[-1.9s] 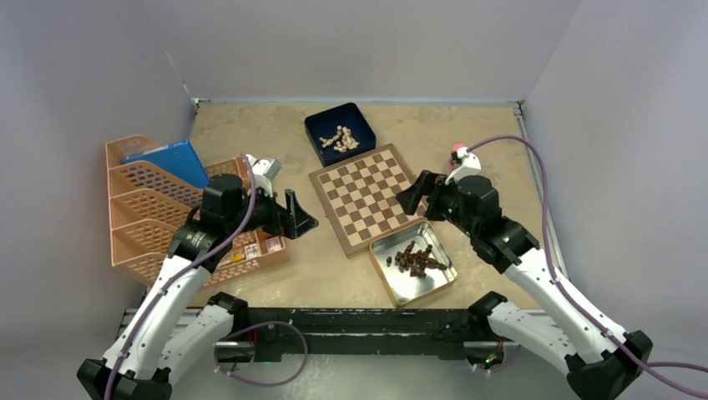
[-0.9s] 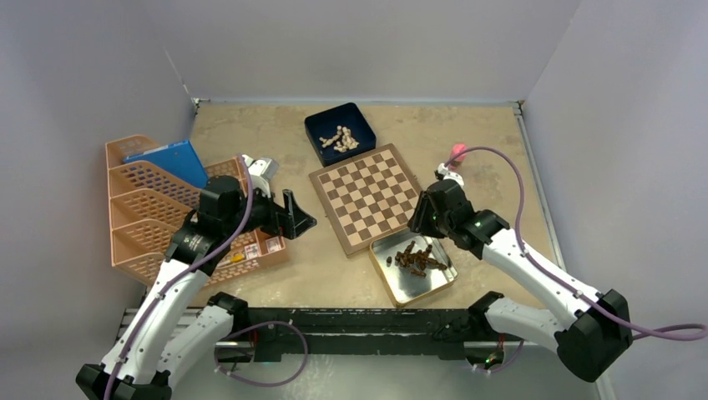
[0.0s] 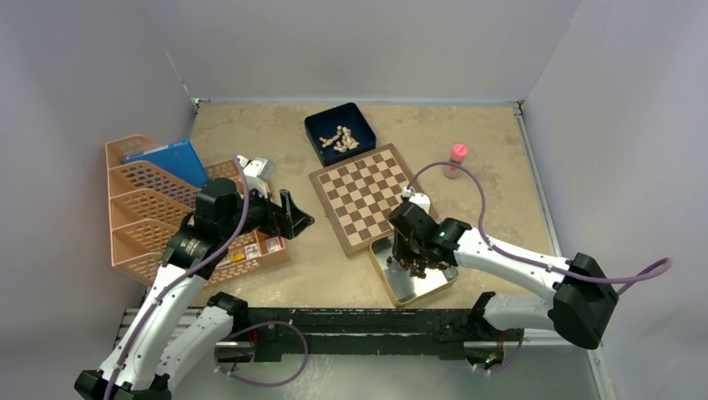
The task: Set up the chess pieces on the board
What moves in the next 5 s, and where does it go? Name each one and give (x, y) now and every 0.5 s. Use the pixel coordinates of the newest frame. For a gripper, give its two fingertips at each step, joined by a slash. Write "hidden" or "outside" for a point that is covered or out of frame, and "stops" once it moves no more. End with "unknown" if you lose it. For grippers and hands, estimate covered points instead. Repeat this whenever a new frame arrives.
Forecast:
robot's left gripper: (287, 210)/(313, 219) (286, 210)/(312, 219) (286, 210)/(312, 219) (286, 210)/(312, 219) (286, 210)/(312, 219) (286, 210)/(312, 219) (286, 210)/(312, 219) (276, 208)/(304, 216) (264, 207)/(294, 212) stops
robot's right gripper: (394, 250)/(401, 250) (395, 251)/(402, 251) (396, 252)/(402, 252) (396, 254)/(401, 254) (397, 254)/(400, 254) (393, 244)/(396, 244) (384, 224)/(387, 224) (367, 224)/(370, 223) (354, 231)/(357, 231) (353, 236)/(356, 235) (351, 236)/(359, 233)

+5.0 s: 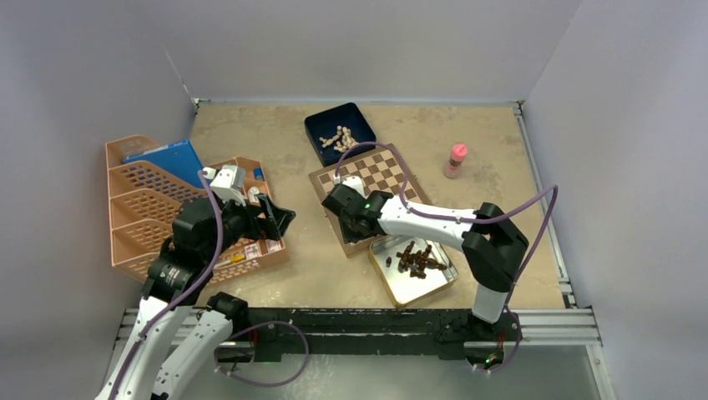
robot's right gripper: (350, 236)/(359, 233) (361, 223)/(372, 221) (391, 255)/(401, 254) (389, 258)/(406, 257) (395, 261)/(404, 261) (399, 260)/(401, 260) (396, 247)/(398, 247) (373, 222)/(375, 222) (354, 220)/(355, 219) stops

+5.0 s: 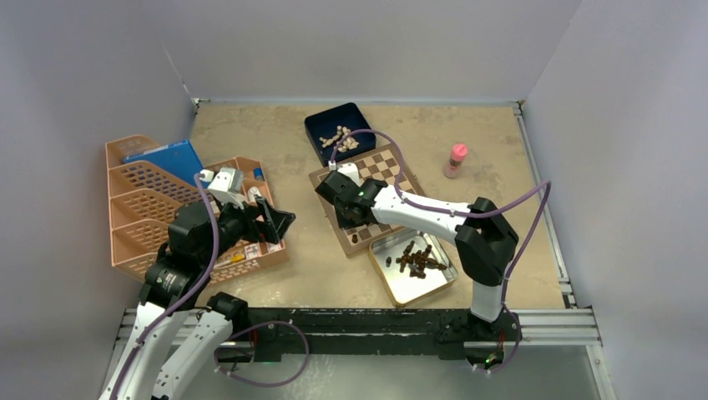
robot's right gripper: (349, 222)/(350, 221) (350, 225)/(351, 225) (349, 228)/(351, 227) (349, 227)/(351, 227) (349, 227)/(351, 226) (350, 225)/(352, 225) (349, 225)/(353, 224) (346, 225)/(358, 222) (357, 216)/(369, 215) (384, 240)/(394, 240) (387, 248)/(393, 248)

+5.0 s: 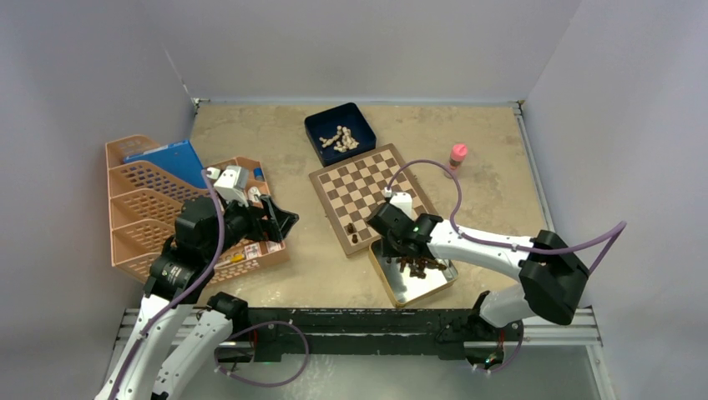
dark chess piece: (389, 261) (389, 261) (389, 261) (389, 261) (389, 261) hidden hidden hidden hidden hidden (364, 233)
robot's right gripper: (386, 248)/(393, 248) (387, 254)/(392, 254) (388, 254)/(391, 254) (391, 256)/(393, 256) (389, 255)/(394, 255) (391, 258)/(395, 258) (389, 245)/(391, 245) (370, 225)/(372, 224) (367, 228)/(369, 228) stops

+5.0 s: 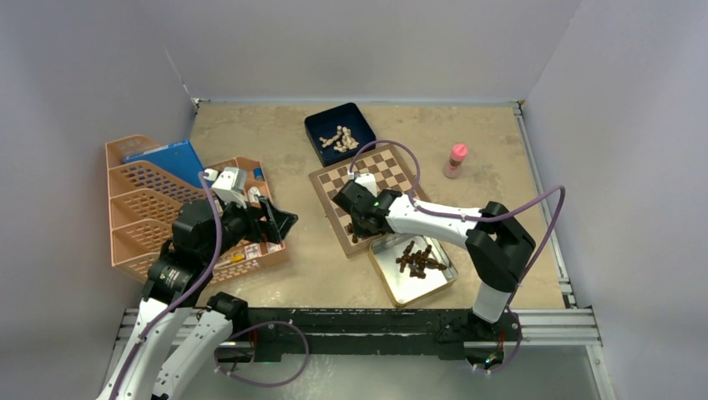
robot's right gripper: (363, 230)/(367, 229) (361, 226)/(368, 225) (381, 216)/(389, 216) (404, 228)/(413, 230) (412, 230)/(421, 235) (424, 235)/(432, 242) (428, 239)/(435, 245) (428, 241)/(433, 245) (428, 244)/(432, 247) (428, 231)/(431, 233) (411, 199)/(414, 200)

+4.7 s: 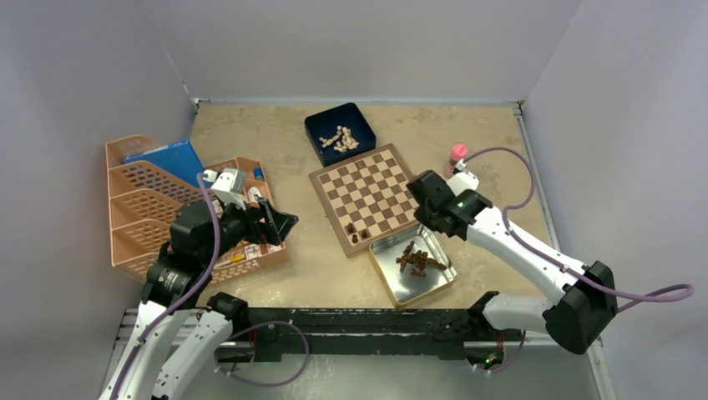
dark chess piece: hidden hidden hidden hidden hidden (383, 201) (383, 201) (383, 201) (383, 201) (379, 202) (355, 189)
robot's left gripper: (267, 210)/(296, 216) (267, 210)/(296, 216) (269, 210)/(298, 215) (271, 210)/(300, 214) (272, 205)/(301, 207) (299, 181)/(320, 180) (347, 178)/(359, 180) (374, 189)/(385, 193) (381, 195)/(388, 198) (380, 195)/(384, 197) (359, 184)/(363, 185)
robot's right gripper: (424, 214)/(427, 216) (396, 188)/(400, 189) (382, 195)/(385, 194) (378, 193)/(382, 192) (375, 196)/(383, 194) (386, 175)/(398, 174) (409, 168)/(420, 168) (422, 172)/(433, 172) (424, 176)/(434, 176) (422, 179)/(432, 180) (413, 189)/(423, 189)

